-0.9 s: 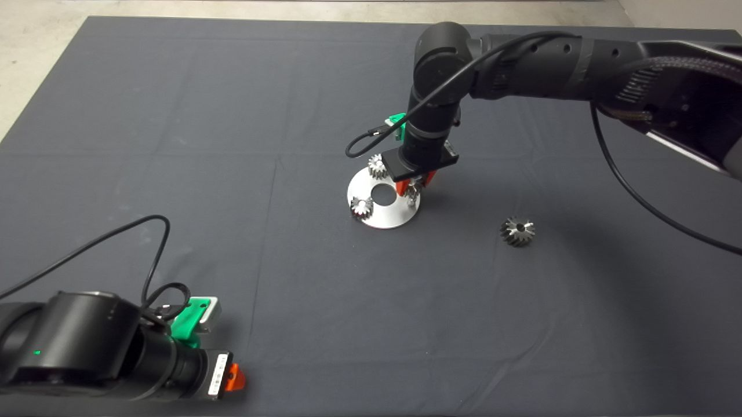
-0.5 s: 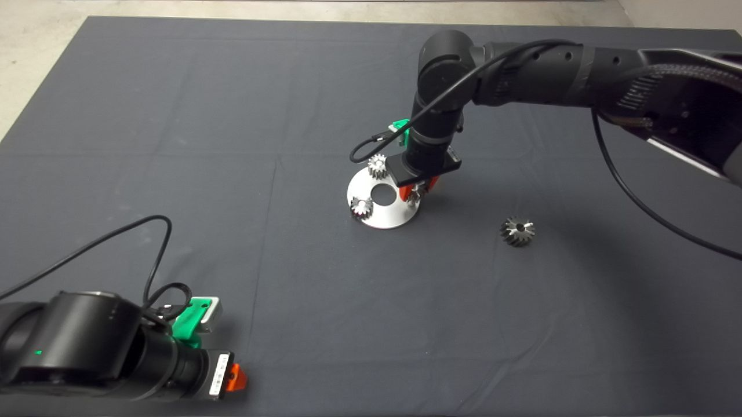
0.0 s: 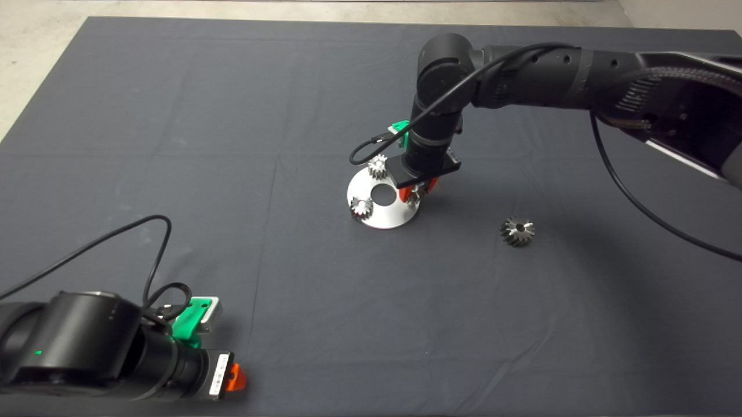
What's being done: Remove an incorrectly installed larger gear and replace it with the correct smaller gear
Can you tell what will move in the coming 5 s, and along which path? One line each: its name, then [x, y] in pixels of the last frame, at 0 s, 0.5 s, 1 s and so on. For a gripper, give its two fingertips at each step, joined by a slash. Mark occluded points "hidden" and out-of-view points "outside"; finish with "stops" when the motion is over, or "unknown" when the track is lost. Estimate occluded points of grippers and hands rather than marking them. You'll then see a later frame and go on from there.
small silver gear: [414, 196] [414, 196] [414, 196] [414, 196] [415, 198] [415, 199] [415, 200] [415, 202] [414, 208] [412, 213] [411, 217]
small silver gear: [378, 167] [378, 167] [378, 167] [378, 167] [379, 168] [380, 168] [381, 169] [383, 170] [386, 173] [389, 176] [391, 179]
right gripper: [405, 200]/[427, 192] [405, 200]/[427, 192] [405, 200]/[427, 192] [405, 202]/[427, 194] [405, 206]/[428, 197] [405, 207]/[428, 198] [405, 208]/[428, 199] [404, 211]/[427, 201] [402, 218]/[426, 208] [400, 224]/[424, 213] [399, 227]/[422, 217]

